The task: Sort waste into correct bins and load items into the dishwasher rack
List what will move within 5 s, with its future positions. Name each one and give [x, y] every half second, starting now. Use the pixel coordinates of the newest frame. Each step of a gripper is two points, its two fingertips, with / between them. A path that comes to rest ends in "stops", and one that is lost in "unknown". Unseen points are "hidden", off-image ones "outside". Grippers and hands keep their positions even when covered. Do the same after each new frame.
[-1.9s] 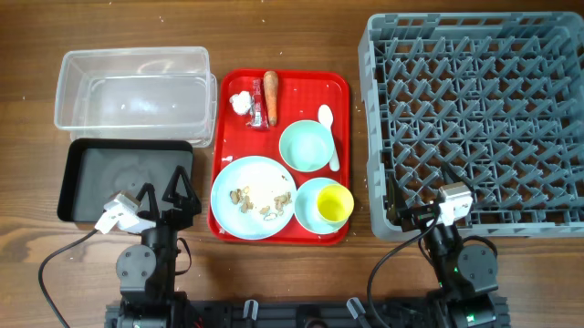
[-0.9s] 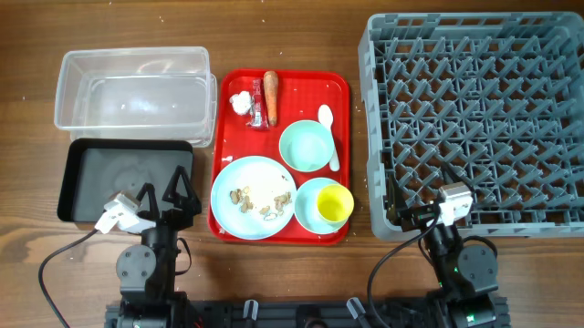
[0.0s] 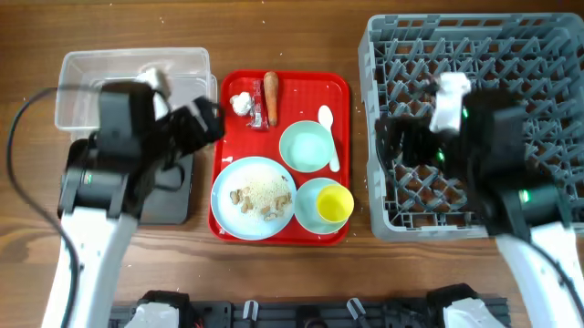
green bowl: [307, 146] [307, 146] [307, 146] [310, 147] [419, 88] [531, 70] [468, 91] stops
robot's left gripper: [177, 132]/[219, 111] [266, 145]/[299, 143] [266, 140]/[295, 139] [159, 149]/[204, 122] [115, 173]/[156, 140] [115, 173]/[157, 140] [115, 173]/[157, 140] [115, 173]/[157, 140] [133, 160]/[172, 131] [283, 177]/[311, 179] [315, 199]/[316, 199]
robot's right gripper: [377, 122]/[426, 120] [377, 119]/[422, 132] [365, 126]/[407, 130] [329, 139]/[344, 136] [408, 85]/[408, 86] [552, 79]/[552, 79] [430, 81]/[465, 72] [333, 162]/[354, 157] [338, 162]/[358, 159] [378, 136]/[408, 143] [379, 138]/[410, 145]

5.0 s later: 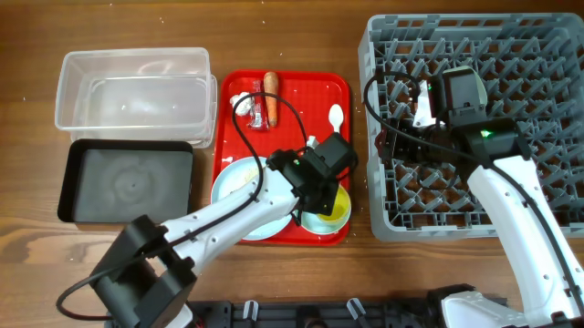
yellow cup: [331, 202] [314, 145] [324, 106] [375, 94] [502, 162] [449, 148] [418, 150] [405, 150] stops
light blue bowl: [322, 206] [322, 206] [322, 206] [322, 206] [322, 206] [322, 206] [322, 206] [323, 201] [316, 184] [577, 80] [566, 95]
light blue plate: [254, 198] [254, 198] [254, 198] [254, 198] [254, 198] [254, 198] [254, 198] [254, 198] [235, 191] stops
rice and peanut scraps: [261, 196] [261, 196] [261, 196] [261, 196] [261, 196] [261, 196] [261, 196] [261, 196] [245, 192] stops
robot's left gripper: [315, 199]/[316, 199] [285, 135]/[286, 135] [289, 113]/[289, 113] [279, 115]/[293, 98] [268, 123]/[289, 103] [266, 126]/[288, 106] [265, 130]/[288, 109] [200, 135]/[234, 111] [158, 144]/[198, 117] [158, 144]/[198, 117] [159, 151]/[199, 123]
robot's right gripper: [379, 138]/[410, 145] [340, 118]/[362, 112] [313, 126]/[319, 109] [364, 109]/[376, 99] [497, 151]/[519, 171] [447, 144]/[471, 159] [400, 135]/[430, 144] [329, 173]/[345, 168] [340, 172]/[341, 171] outside [582, 103]/[582, 103]

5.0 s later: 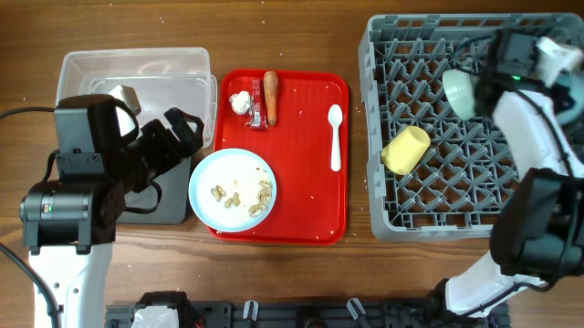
light blue bowl: [566, 95] [571, 93] [531, 106] [517, 109] [516, 108] [516, 108] [516, 108] [516, 108] [516, 108] hidden hidden
white plastic spoon: [335, 137] [335, 137] [335, 137] [335, 137] [335, 137] [333, 133] [374, 116] hidden [383, 113] stops
robot's left gripper: [159, 151]/[199, 123] [160, 156]/[200, 128] [160, 155]/[200, 127] [160, 153]/[200, 126] [161, 156]/[200, 128] [161, 158]/[200, 130] [161, 158]/[200, 130] [169, 161]/[207, 137] [262, 90]/[297, 87] [271, 91]/[293, 90] [279, 89]/[286, 88]
robot's right gripper: [582, 103]/[582, 103] outside [516, 69]/[537, 69] [329, 84]/[355, 76] [329, 121]/[345, 121] [334, 130]/[335, 130] [399, 79]/[402, 79] [312, 112]/[331, 109] [390, 101]/[436, 113] [403, 116]/[456, 119] [402, 119]/[455, 122]

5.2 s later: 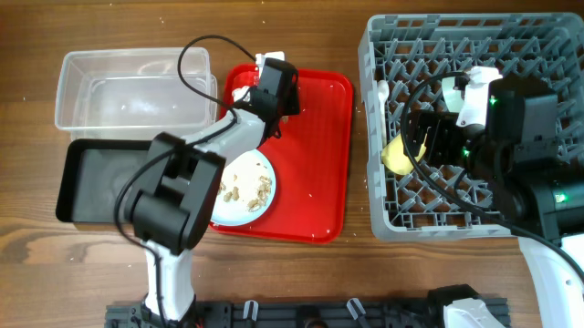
red wrapper: hidden [258, 100] [258, 100] hidden hidden [124, 101] [124, 99] [123, 96] [121, 94] stops
crumpled white tissue: [242, 97] [242, 97] [242, 97] hidden hidden [238, 97] hidden hidden hidden [95, 115] [95, 115]
light blue plate: [232, 184] [232, 184] [232, 184] [232, 184] [232, 184] [232, 184] [232, 184] [233, 183] [235, 182] [237, 179] [239, 163]
rice and peanut scraps: [244, 187] [244, 187] [244, 187] [244, 187] [244, 187] [244, 187] [244, 187] [245, 186] [246, 185] [248, 182] [249, 165]
robot's left gripper: [283, 89]/[287, 88] [152, 67]/[156, 63] [196, 68]/[227, 57] [252, 100]/[272, 103] [251, 97]/[251, 97] [211, 75]/[240, 69] [242, 100]/[243, 100] [134, 87]/[175, 72] [271, 161]/[286, 164] [269, 172]/[278, 174] [280, 168]/[280, 168]

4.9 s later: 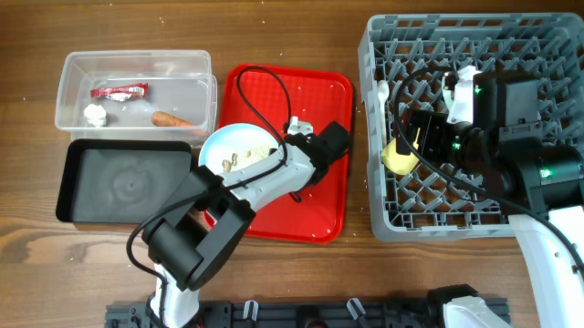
light blue plate: [241, 165] [230, 153] [160, 174] [148, 155] [139, 146] [186, 127] [272, 103] [357, 78] [384, 70] [375, 72] [374, 72]
rice and peanut scraps: [251, 166] [239, 158] [152, 184] [131, 188] stops
robot's left gripper: [281, 165]/[281, 165] [271, 155]/[271, 155] [194, 154]/[194, 154] [159, 131]/[159, 131] [102, 151]/[102, 151] [255, 121]/[255, 122] [363, 41]/[363, 41] [390, 47]/[390, 47] [367, 34]/[367, 34] [352, 65]/[365, 41] [156, 134]/[208, 116]
robot's right gripper: [395, 124]/[446, 130] [395, 124]/[446, 130] [395, 125]/[446, 132] [395, 126]/[446, 132] [395, 126]/[446, 132] [394, 125]/[444, 133] [394, 128]/[444, 139] [394, 133]/[444, 143] [395, 134]/[444, 144] [395, 135]/[444, 145] [392, 144]/[447, 126]

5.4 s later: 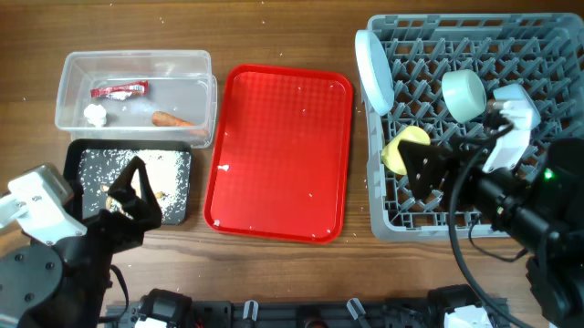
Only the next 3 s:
robot's left gripper: [79, 181]/[139, 159] [82, 190]/[141, 168] [81, 190]/[141, 168] [78, 190]/[137, 167] [102, 180]/[144, 156] [139, 183]/[172, 166] [146, 181]/[179, 166]
robot's right gripper: [395, 149]/[445, 144] [399, 177]/[450, 162] [390, 178]/[436, 165] stops

